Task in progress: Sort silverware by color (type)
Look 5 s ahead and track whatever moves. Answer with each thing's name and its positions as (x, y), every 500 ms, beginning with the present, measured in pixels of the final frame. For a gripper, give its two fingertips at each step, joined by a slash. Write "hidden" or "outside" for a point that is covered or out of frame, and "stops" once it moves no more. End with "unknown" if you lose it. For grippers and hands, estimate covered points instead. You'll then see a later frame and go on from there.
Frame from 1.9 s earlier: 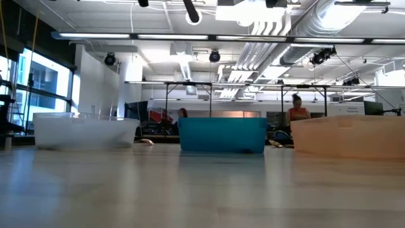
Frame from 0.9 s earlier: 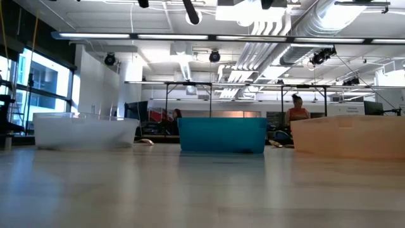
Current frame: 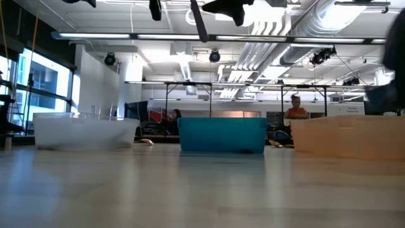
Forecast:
gray spoon: (197, 15) (199, 16) (201, 16) (206, 17) (212, 17) (218, 17) (245, 16) (261, 16) (257, 19) (239, 62) (221, 106)
robot's right gripper: outside/(203, 8) outside/(197, 12) (192, 3)/(193, 14) (193, 9)/(193, 11) (193, 11)/(193, 12) (210, 13)/(210, 15) (250, 10)/(250, 11) (253, 11)/(253, 13) (253, 12)/(252, 14) (225, 63)/(225, 64) (224, 120)/(224, 120)

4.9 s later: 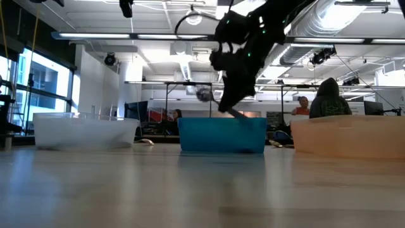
robot's right gripper: (221, 110)/(221, 111) (228, 137)/(228, 137) (225, 138)/(227, 139) (224, 132)/(228, 133) (222, 131)/(227, 133) (220, 82)/(224, 87) (234, 18)/(236, 30) outside outside outside outside

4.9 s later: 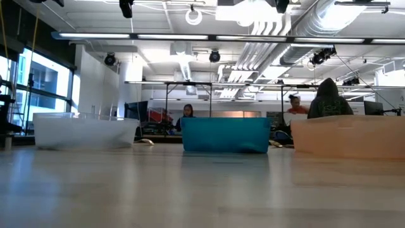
robot's left gripper: outside outside (151, 45)/(157, 38) (126, 96)/(134, 96) (106, 126)/(114, 126) (105, 138)/(113, 138) (104, 140)/(113, 140) (105, 140)/(105, 140) (106, 139)/(106, 139) (110, 127)/(110, 127) (107, 130)/(112, 130)

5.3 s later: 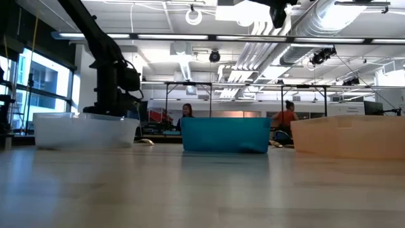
brown spoon: hidden hidden hidden hidden hidden hidden (142, 62) (165, 1) (175, 3) (174, 3) (178, 4)
robot's left gripper: (105, 134)/(112, 134) (102, 142)/(110, 142) (104, 143)/(107, 143) (106, 144)/(106, 144) (111, 135)/(111, 135) (118, 118)/(118, 118) (147, 59)/(147, 59) outside outside stops
robot's right gripper: outside outside outside outside (246, 1)/(246, 1) (246, 1)/(246, 1) (246, 0)/(246, 0) outside outside outside outside

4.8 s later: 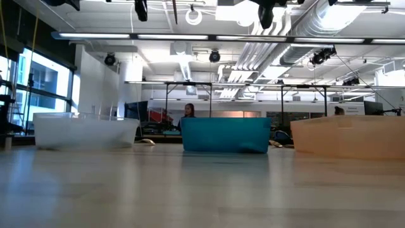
brown spoon: (174, 3) (185, 5) (197, 6) (204, 8) (206, 9) (206, 10) (206, 10) (207, 10) (207, 10) (215, 9) (273, 26)
robot's left gripper: outside outside outside outside outside outside outside (207, 1)/outside (204, 3)/outside (201, 4)/outside (183, 9)/outside
robot's right gripper: outside outside outside/(213, 11) outside/(200, 10) outside/(201, 12) (200, 3)/(200, 5) (200, 3)/(200, 4) (201, 2)/(201, 3) (201, 2)/(201, 2) outside (262, 22)/(262, 23)

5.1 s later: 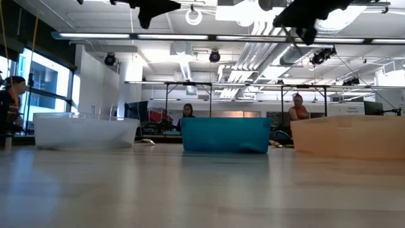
brown spoon: (285, 30) (295, 18) (294, 15) (321, 56) (342, 99) (329, 113) hidden hidden hidden hidden hidden
orange plastic bin: (353, 137) (353, 137) (353, 137) (353, 137) (353, 137) (353, 137) (353, 137) (355, 137) (359, 137) (359, 137) (364, 137)
robot's left gripper: (181, 7)/outside (172, 9)/outside outside outside outside stops
robot's right gripper: (273, 25)/(273, 25) (286, 15)/(286, 15) (284, 10)/(284, 11) (310, 58)/(310, 58) (336, 106)/(336, 106) (330, 118)/(330, 118) (340, 129)/(340, 129) (340, 141)/(340, 141) (348, 151)/(349, 151) (348, 151)/(349, 151) (350, 151)/(358, 152)

